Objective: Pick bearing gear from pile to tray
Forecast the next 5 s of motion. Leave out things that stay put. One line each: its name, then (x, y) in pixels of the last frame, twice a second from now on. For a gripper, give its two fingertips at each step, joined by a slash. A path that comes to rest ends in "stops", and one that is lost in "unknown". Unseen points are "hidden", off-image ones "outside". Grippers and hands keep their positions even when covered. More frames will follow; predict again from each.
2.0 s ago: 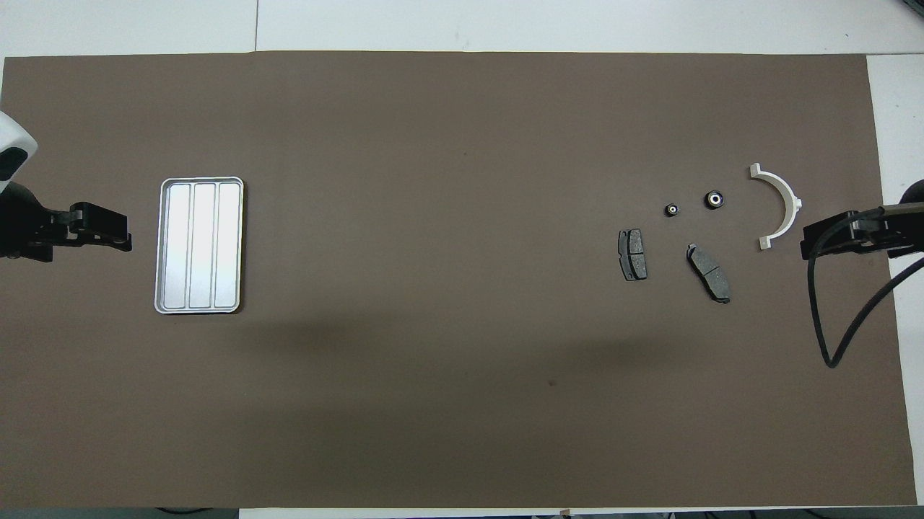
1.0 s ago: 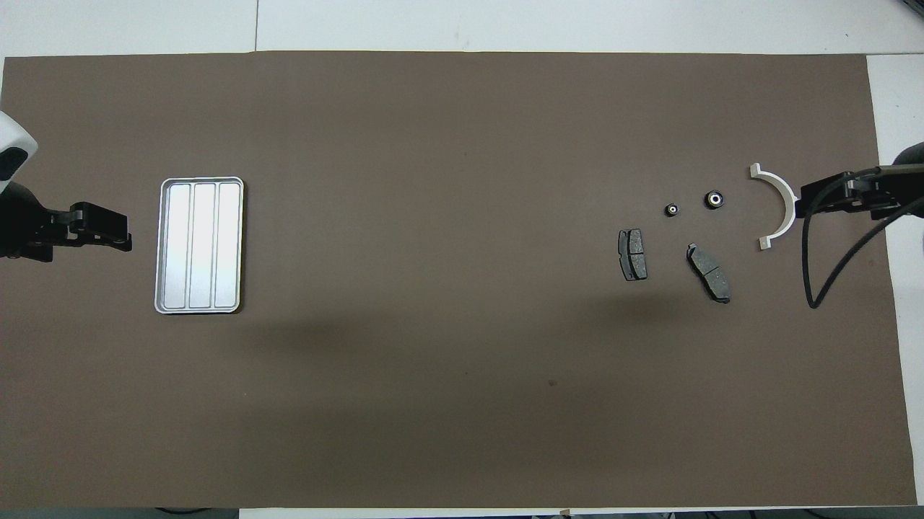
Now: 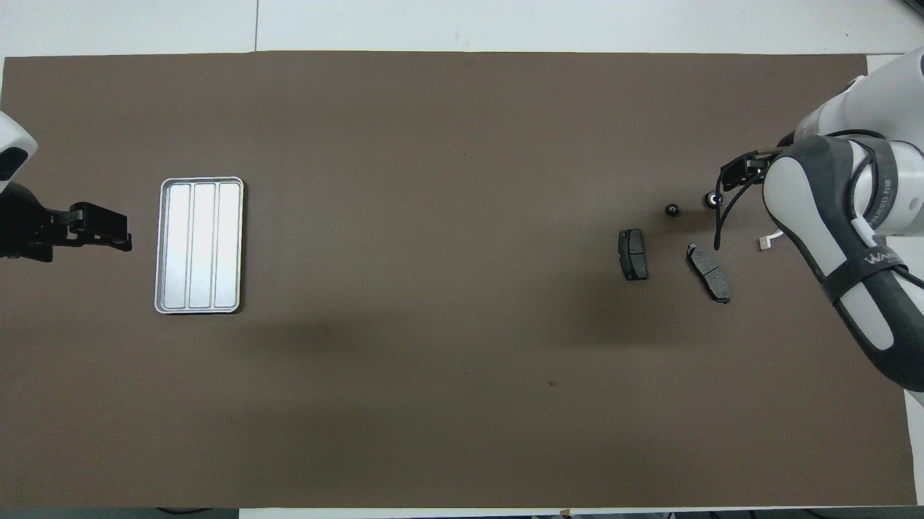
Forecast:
robot's right gripper: (783, 183)/(728, 184) (752, 185)/(702, 187) (738, 196)/(690, 199) (726, 202)/(700, 204) (727, 185)/(709, 187) (649, 175)/(627, 175) (502, 248)/(480, 245) (477, 273)/(457, 270) (465, 283)/(446, 281) stops

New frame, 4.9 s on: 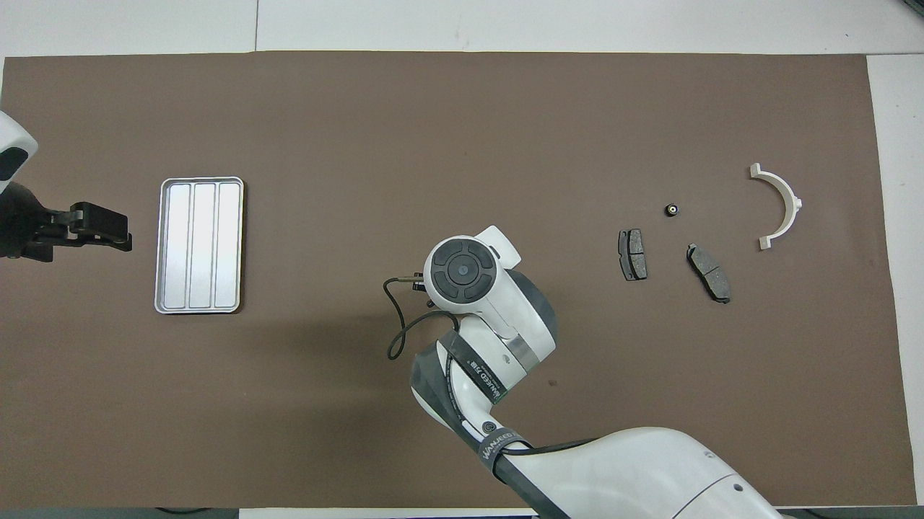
robot's left gripper: (123, 241)/(47, 252) (123, 241)/(47, 252) (123, 241)/(47, 252) (126, 243)/(51, 253) (142, 241)/(70, 255) (276, 232)/(214, 253) (381, 232)/(328, 255) (458, 237)/(410, 257) (469, 260)/(424, 280) (475, 267)/(430, 289) (473, 272)/(434, 291)
robot's right gripper: (467, 288)/(449, 286) (483, 274)/(435, 267) (611, 176)/(559, 170) (684, 176)/(632, 180) (693, 197)/(644, 204) (704, 203)/(655, 210) (697, 205)/(653, 211) (688, 204)/(650, 210) (676, 203)/(664, 205) (688, 182)/(675, 184) (711, 163)/(697, 165)

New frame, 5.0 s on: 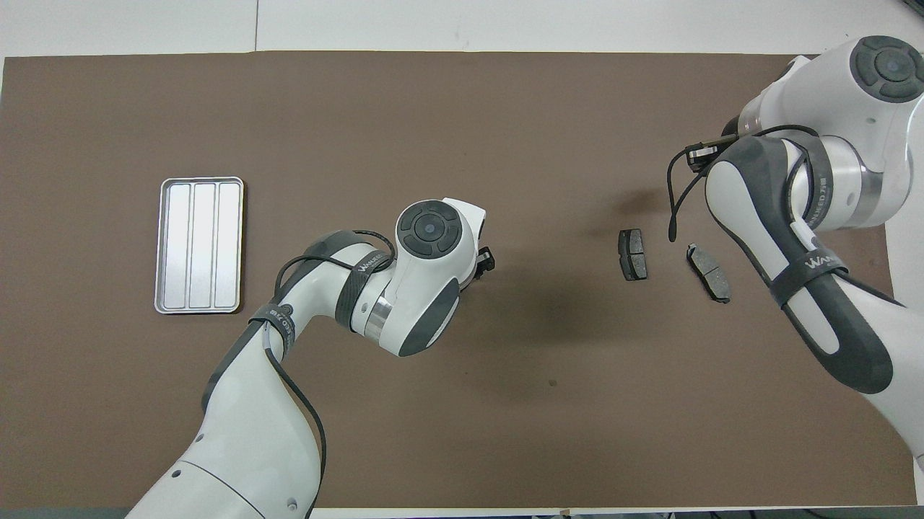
larger black bearing gear: hidden hidden hidden hidden (291, 262) (208, 266) (200, 279) (201, 286) (202, 287) (202, 287) hidden
robot's left gripper: (474, 272)/(434, 291) (469, 274)/(437, 289) (459, 278)/(443, 286) (413, 261)/(396, 270) (299, 252)/(281, 259) (210, 257)/(191, 261) (204, 270)/(185, 273) (207, 278)/(189, 282) (212, 280)/(187, 285) (213, 257)/(161, 268) (309, 237)/(259, 259)
robot's right gripper: (710, 164)/(697, 165) (714, 162)/(700, 164) (714, 163)/(701, 165) (696, 165)/(683, 166) (559, 201)/(546, 199) (474, 273)/(461, 271) (455, 285)/(443, 283) (462, 288)/(436, 282) (488, 258)/(443, 246) (621, 166)/(570, 164) (762, 143)/(700, 152)

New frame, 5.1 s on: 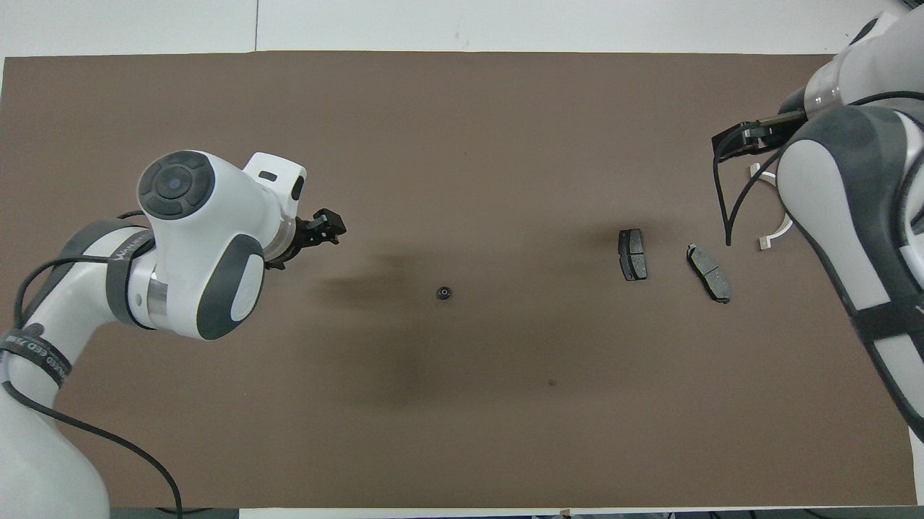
smaller black bearing gear: (445, 293) (445, 293) hidden hidden hidden hidden hidden (304, 261) (228, 250) (214, 245) (205, 242)
robot's left gripper: (331, 237)/(282, 260) (432, 239)/(386, 265) (459, 260)/(414, 283) (460, 276)/(420, 294) (459, 277)/(423, 294) (448, 281)/(437, 287) (425, 278)/(414, 283) (305, 249)/(292, 254) (228, 237)/(216, 241) (216, 234)/(204, 237) (208, 232)/(196, 235)
robot's right gripper: (785, 147)/(721, 155) (860, 195)/(785, 201) (864, 235)/(787, 240) (875, 230)/(794, 236) (895, 218)/(811, 224) (901, 216)/(816, 221) (902, 229)/(817, 234) (906, 236)/(821, 241) stops

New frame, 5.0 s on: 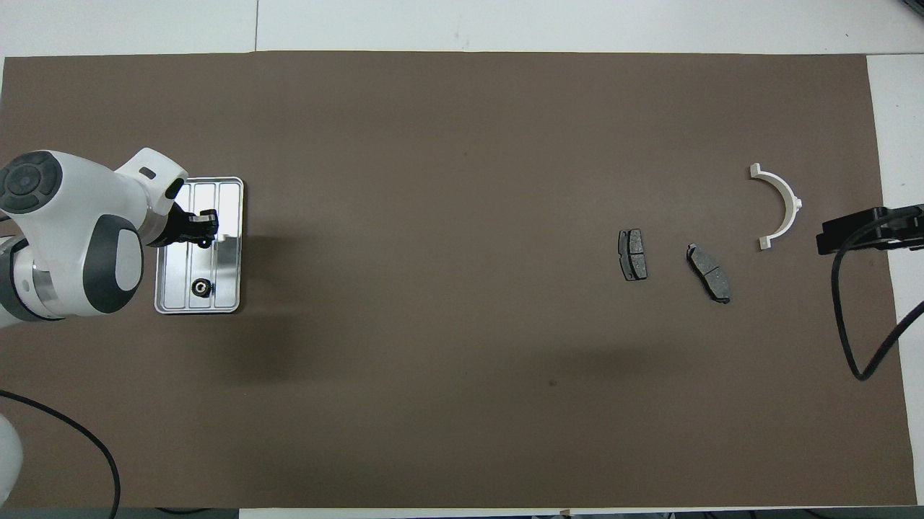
robot's left gripper: (208, 232)/(196, 235) (197, 222)/(186, 225) (198, 218)/(186, 221) (199, 218)/(186, 221) (207, 211)/(162, 222) (175, 205)/(121, 220) (132, 241)/(69, 259) (114, 281)/(43, 300) (124, 266)/(55, 284) (143, 262)/(75, 278) (141, 257)/(72, 272)

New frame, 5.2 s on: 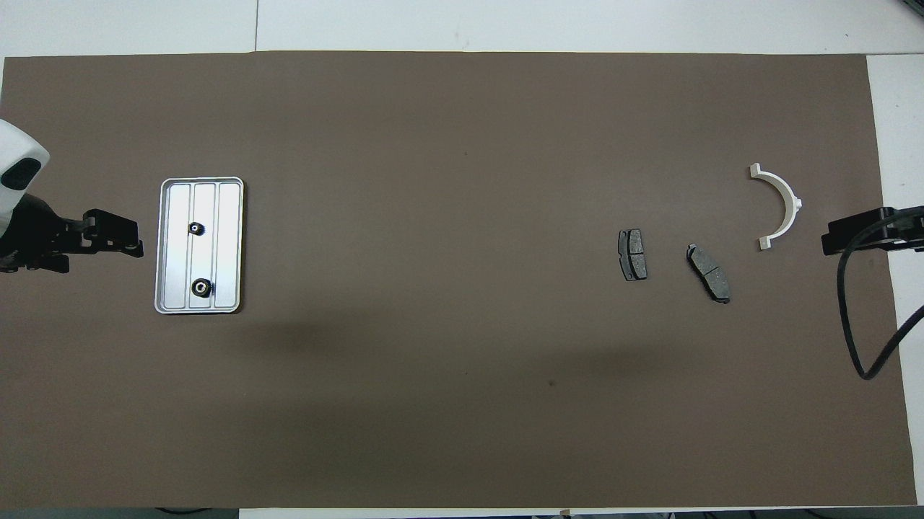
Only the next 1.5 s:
robot's left gripper: (135, 248)/(64, 263) (132, 245)/(60, 260) (131, 246)/(59, 261) (115, 246)/(39, 262)

